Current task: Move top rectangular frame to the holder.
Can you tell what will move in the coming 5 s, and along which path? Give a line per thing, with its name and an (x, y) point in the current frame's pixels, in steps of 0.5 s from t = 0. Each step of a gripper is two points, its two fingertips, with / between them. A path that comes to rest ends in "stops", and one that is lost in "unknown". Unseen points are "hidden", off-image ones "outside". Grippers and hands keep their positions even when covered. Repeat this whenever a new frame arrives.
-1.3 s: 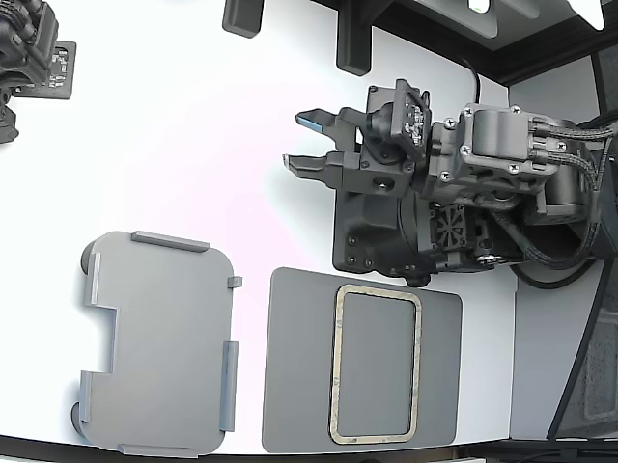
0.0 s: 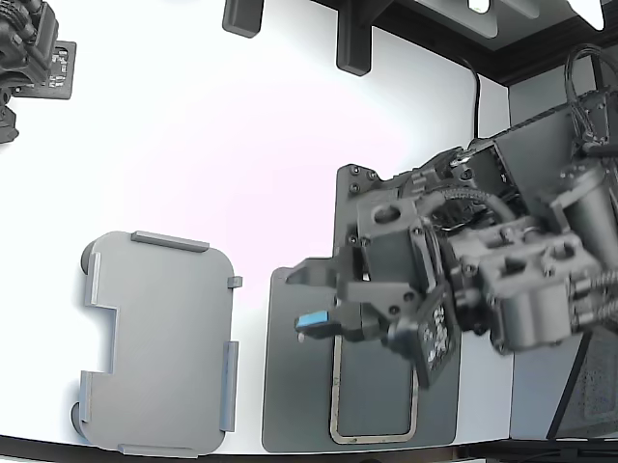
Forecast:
beige rectangular frame: (376, 365) (376, 365) (376, 365) (376, 365) (376, 365) (376, 365) (376, 365) (376, 365) (374, 363) (371, 392) (355, 415)
black gripper with blue pad: (296, 325)/(286, 280) (312, 359)/(304, 323) (327, 394)/(321, 366) (342, 428)/(339, 409) (336, 419)/(333, 403) (330, 410)/(326, 397) (330, 407)/(326, 397) (330, 404)/(325, 396) (330, 402)/(325, 396) (328, 410)/(325, 404) (316, 402)/(311, 393)

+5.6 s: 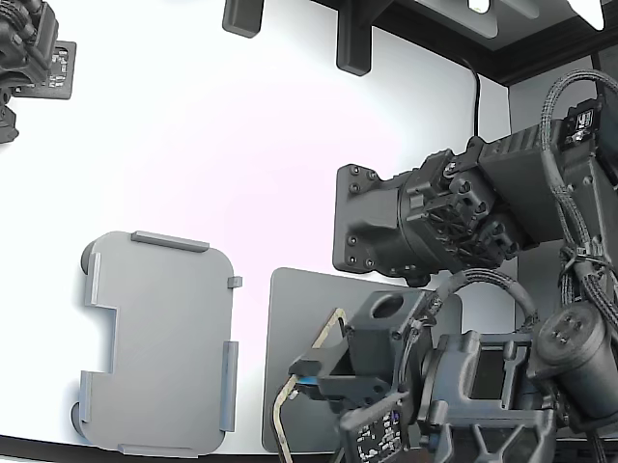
beige rectangular frame: (326, 411) (274, 424) (210, 387) (176, 356) (170, 349) (169, 346) stops
black gripper with blue pad: (295, 383)/(289, 370) (264, 367)/(267, 349) (242, 325)/(239, 327) (233, 312)/(228, 319) (228, 313)/(223, 319) (225, 311)/(220, 317) (223, 306)/(218, 312) stops

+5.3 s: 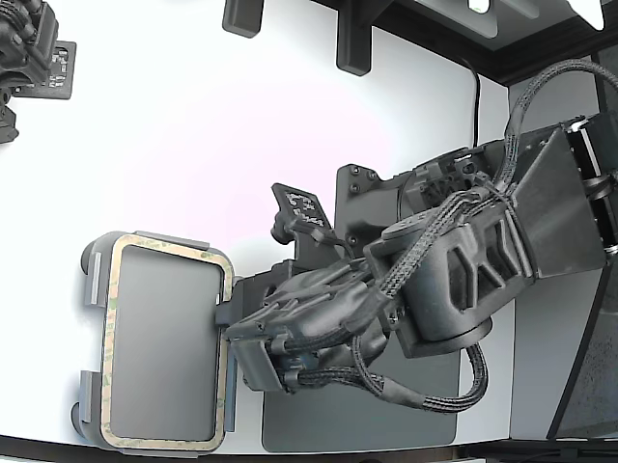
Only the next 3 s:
black gripper with blue pad: (220, 308)/(215, 314) (219, 308)/(214, 314) (219, 305)/(211, 313) (237, 251)/(221, 266) (281, 142)/(264, 173) (306, 110)/(291, 153) (300, 114)/(287, 157)

